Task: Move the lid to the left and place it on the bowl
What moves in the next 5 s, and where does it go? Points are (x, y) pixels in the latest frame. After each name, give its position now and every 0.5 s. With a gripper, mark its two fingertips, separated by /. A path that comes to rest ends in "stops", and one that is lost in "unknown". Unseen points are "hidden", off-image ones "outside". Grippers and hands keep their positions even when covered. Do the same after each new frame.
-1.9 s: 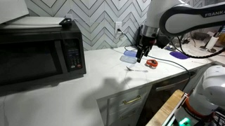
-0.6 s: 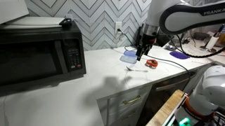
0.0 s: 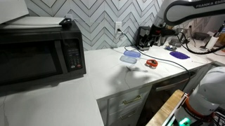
clear container with blue lid: (130, 57) (130, 57) (130, 57) (130, 57) (130, 57) (130, 56) (130, 56) (129, 56) (125, 55) (121, 55) (117, 55)
gripper: (150, 46)/(142, 48) (152, 48)/(144, 49) (151, 53)/(143, 54) (148, 53)/(140, 53) (145, 53)/(138, 53) (141, 54)/(137, 54) (139, 54)/(138, 54) (137, 51)/(136, 51) (137, 48)/(136, 48) (131, 48)/(130, 48) (123, 50)/(123, 50)

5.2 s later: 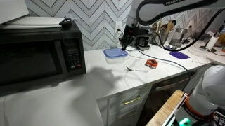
clear container with blue lid: (115, 56) (113, 57) (103, 67) (95, 74) (88, 80) (85, 81) (82, 82) (76, 85) (71, 87) stops
gripper: (123, 50)/(123, 50) (121, 51)/(120, 51) (111, 58)/(110, 59) (101, 64)/(100, 64) (98, 68)/(97, 69) (95, 68)/(94, 69) (94, 68)/(93, 69) (88, 73)/(87, 74) (86, 74)/(81, 75) (94, 66)/(82, 72) (114, 59)/(102, 68)

